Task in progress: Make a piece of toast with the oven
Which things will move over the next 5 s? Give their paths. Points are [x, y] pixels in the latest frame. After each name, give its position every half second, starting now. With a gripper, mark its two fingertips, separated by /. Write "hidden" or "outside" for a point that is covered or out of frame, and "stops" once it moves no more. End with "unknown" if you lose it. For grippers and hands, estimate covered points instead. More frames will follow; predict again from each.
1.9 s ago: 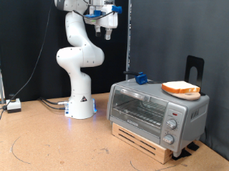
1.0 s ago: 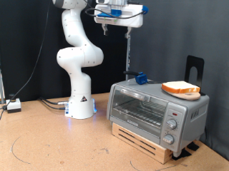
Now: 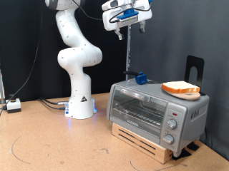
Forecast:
glass oven door with gray handle: [137, 112] [137, 112] [137, 112] [137, 112] [137, 112] [137, 112] [137, 112] [135, 113] [133, 115] [131, 117] [129, 119]
gripper: [123, 38]/[141, 33] [125, 43]/[141, 35] [120, 64]/[135, 56] [118, 68]/[133, 60] [116, 80]/[130, 71] [115, 84]/[129, 75] [111, 94]/[125, 85] [110, 99]/[124, 91] [104, 107]/[121, 99] [101, 114]/[119, 106] [99, 117]/[117, 109]

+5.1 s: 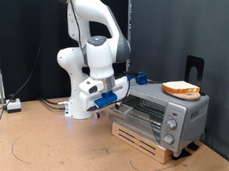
glass oven door with gray handle: [128, 119] [127, 122] [125, 125] [123, 128] [121, 135] [120, 142] stops
gripper: [99, 117]/[117, 109] [94, 119]/[112, 113] [97, 128]/[117, 121] [94, 133]/[114, 127] [86, 145]/[107, 141] [83, 157]/[104, 153] [76, 158]/[97, 154] [74, 148]/[95, 141] [89, 138]/[107, 126] [99, 118]/[113, 103] [99, 105]/[113, 90]

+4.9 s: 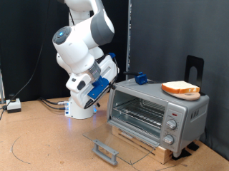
gripper: [99, 105]/[113, 90] [113, 93]/[119, 75] [118, 76]/[116, 63] [127, 65]/[119, 56] [129, 49]/[119, 44] [126, 40]/[118, 36] [127, 41]/[118, 37] [136, 56]/[127, 52] [141, 62]/[132, 58] [140, 68]/[132, 64] [142, 74]/[134, 70]

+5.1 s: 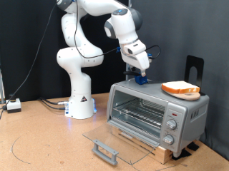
black-handled fork with blue grip block: [142, 78] [142, 78] [142, 78] [142, 78] [142, 71] [138, 68] [133, 67] [115, 70] [106, 72] [115, 79] [118, 84]
gripper: [143, 75]/[134, 71] [144, 80]/[136, 75] [145, 82]/[137, 77] [144, 81]/[140, 78] [144, 74]/[140, 71] [141, 67]/[137, 65] [131, 70]/[130, 68] [113, 73]/[113, 71] [105, 75]/[104, 73] [113, 82]/[112, 79] [117, 89]/[116, 86]

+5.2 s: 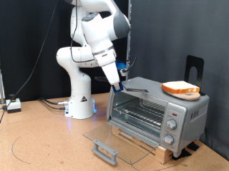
black-handled fork with blue grip block: [120, 85] [125, 85] [129, 86] [134, 86] [137, 83] [136, 84] [134, 84] [136, 85] [139, 85] [144, 84] [149, 86]
gripper: [118, 89]/[117, 86] [124, 88]/[122, 85] [128, 89]/[126, 85] [133, 89]/[131, 85] [137, 85]/[135, 82] [134, 86]/[131, 83] [133, 87]/[131, 84] [135, 88]/[132, 84] [138, 88]/[135, 85] [143, 86]/[140, 83] [148, 89]/[145, 86]

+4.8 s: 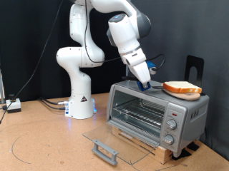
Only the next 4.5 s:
black-handled fork with blue grip block: [146, 84] [153, 88] [157, 85] [157, 83] [153, 78] [138, 78] [117, 79] [96, 79] [84, 79] [79, 94]
slice of bread: [182, 87] [183, 87] [183, 88] [185, 82] [182, 76] [166, 74] [145, 75] [124, 76] [112, 78] [107, 96]
gripper: [145, 87]/[142, 84] [152, 90]/[149, 87] [156, 87]/[153, 85] [157, 85]/[154, 82] [152, 80]/[150, 78] [139, 80]/[136, 77] [116, 82]/[114, 78] [94, 81]/[94, 78] [80, 82]/[80, 78] [77, 97]/[77, 93]

